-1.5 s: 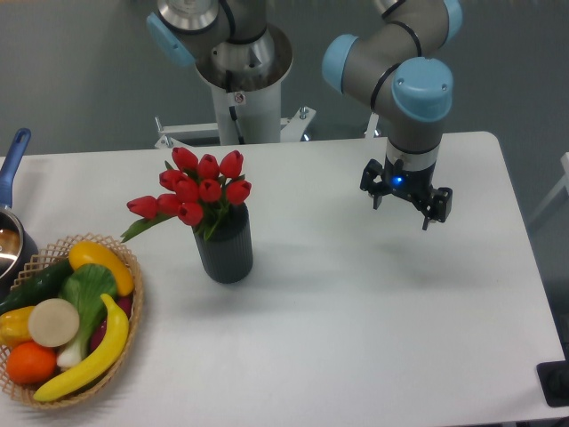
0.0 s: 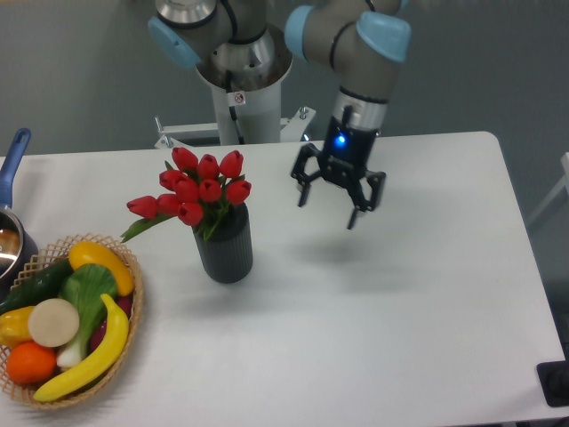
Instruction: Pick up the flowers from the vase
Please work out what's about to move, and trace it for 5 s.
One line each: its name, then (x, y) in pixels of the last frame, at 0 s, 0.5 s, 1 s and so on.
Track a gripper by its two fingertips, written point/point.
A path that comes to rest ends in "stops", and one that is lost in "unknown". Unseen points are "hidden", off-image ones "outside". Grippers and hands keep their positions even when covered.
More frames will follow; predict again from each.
red tulip bouquet: (196, 195) (196, 195) (196, 195) (196, 195) (196, 196) (199, 185) (200, 176) (206, 158) (220, 131) (267, 111) (318, 91)
dark ribbed vase: (223, 239) (223, 239) (223, 239) (223, 239) (222, 238) (219, 230) stops
gripper: (349, 227)/(304, 207) (292, 209)/(248, 185) (265, 207)/(223, 179) (251, 219)/(212, 187) (233, 225)/(196, 190) (216, 221)/(187, 193) (202, 198)/(199, 196) (207, 177)/(206, 176) (219, 155)/(219, 155) (252, 115)/(252, 115) (290, 82)/(290, 82)

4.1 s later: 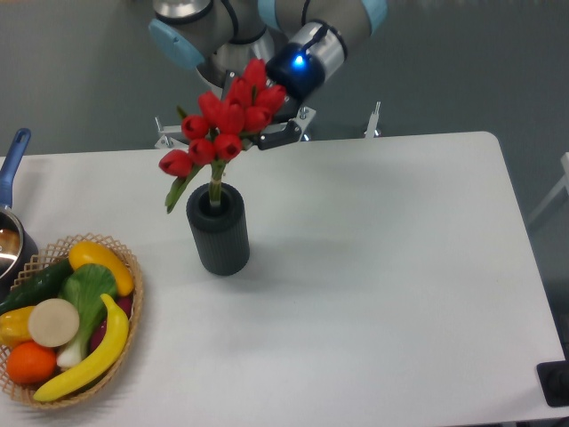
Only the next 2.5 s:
red tulip bouquet: (222, 128) (273, 109) (323, 89) (380, 118) (399, 195) (410, 254)
gripper: (221, 151)/(221, 151) (257, 109)/(257, 109) (296, 83)/(296, 83) (374, 141)/(374, 141) (410, 192)/(410, 192) (417, 246)/(417, 246)

